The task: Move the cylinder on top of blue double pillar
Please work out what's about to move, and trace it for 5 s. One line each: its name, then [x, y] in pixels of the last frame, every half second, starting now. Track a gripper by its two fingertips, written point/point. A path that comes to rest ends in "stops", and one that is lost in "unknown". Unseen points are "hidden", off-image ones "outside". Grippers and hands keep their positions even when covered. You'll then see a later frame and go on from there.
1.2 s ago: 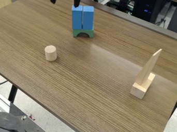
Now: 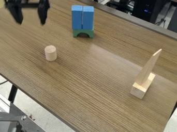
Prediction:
wooden cylinder: [51, 53] [51, 53] [51, 53] [51, 53] [50, 50] [51, 40] [59, 11] [70, 1] [76, 2] [79, 2] [81, 3]
black robot gripper: [20, 24]/[43, 25] [21, 44]/[44, 47] [28, 49]/[51, 52] [33, 51]/[55, 53] [39, 52]/[57, 53] [45, 45]/[59, 45] [52, 15]/[67, 14] [62, 4]/[77, 4] [68, 7]/[83, 7] [72, 6]/[86, 7] [74, 7]/[88, 8]

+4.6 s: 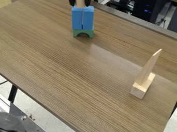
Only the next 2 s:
wooden cylinder: [80, 2] [81, 3] [83, 3] [85, 2] [85, 3]
black robot gripper: [73, 6]/[87, 7] [74, 7]/[88, 8] [76, 7]/[90, 8] [77, 6]/[92, 7] [76, 8]/[92, 9]

